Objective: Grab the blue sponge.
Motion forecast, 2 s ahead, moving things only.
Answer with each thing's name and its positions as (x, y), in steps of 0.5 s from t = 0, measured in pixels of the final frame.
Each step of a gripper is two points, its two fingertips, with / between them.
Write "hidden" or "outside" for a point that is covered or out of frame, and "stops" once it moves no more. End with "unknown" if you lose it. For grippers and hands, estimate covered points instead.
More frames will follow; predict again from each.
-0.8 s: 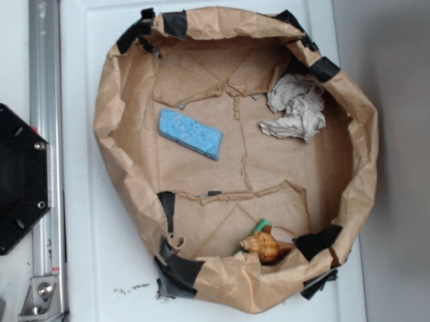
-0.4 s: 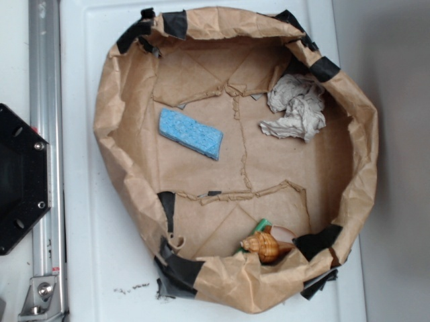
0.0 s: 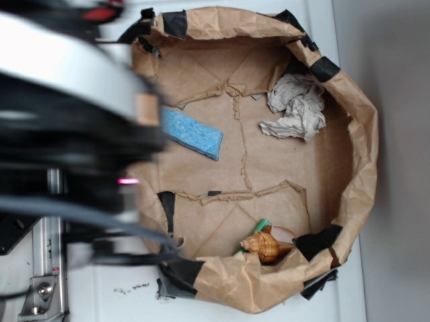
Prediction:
black robot gripper: (87, 101)/(81, 168) (135, 99)/(124, 161) (183, 97)/(168, 154) (190, 105)/(176, 155) (199, 113)/(184, 154)

